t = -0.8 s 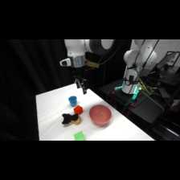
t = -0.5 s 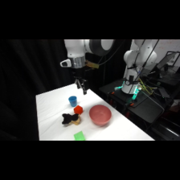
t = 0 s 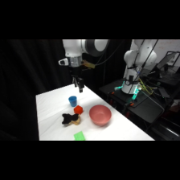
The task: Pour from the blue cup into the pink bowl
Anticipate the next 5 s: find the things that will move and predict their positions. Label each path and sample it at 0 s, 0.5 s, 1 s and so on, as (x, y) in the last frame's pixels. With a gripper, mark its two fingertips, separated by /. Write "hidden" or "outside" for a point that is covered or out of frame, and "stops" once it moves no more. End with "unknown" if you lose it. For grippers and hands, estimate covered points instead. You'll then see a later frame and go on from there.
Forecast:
blue plastic cup: (73, 101) (73, 101) (73, 101) (73, 101) (73, 101) (73, 100) (75, 94) (82, 90) (94, 97) (105, 104) (111, 104)
gripper: (76, 86)/(81, 92) (73, 91)/(75, 97) (74, 96)/(76, 102) (74, 98)/(75, 104) (73, 100)/(74, 104) (73, 103)/(73, 103) (74, 96)/(74, 96) (81, 90)/(81, 90) (93, 98)/(94, 98) (108, 106)/(109, 106) (115, 104)/(115, 104)

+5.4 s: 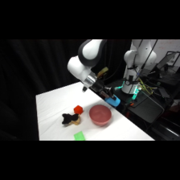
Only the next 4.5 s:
blue plastic cup: (113, 100) (108, 99) (100, 97) (86, 92) (69, 87) (62, 88) (65, 96) (67, 100) (68, 101) (68, 102)
gripper: (115, 99)/(115, 99) (113, 96)/(114, 96) (102, 96)/(103, 96) (88, 92)/(88, 92) (68, 86)/(68, 86) (60, 90)/(60, 91) (64, 98)/(64, 99) (66, 103)/(66, 103) (66, 104)/(66, 104) (67, 102)/(66, 105)

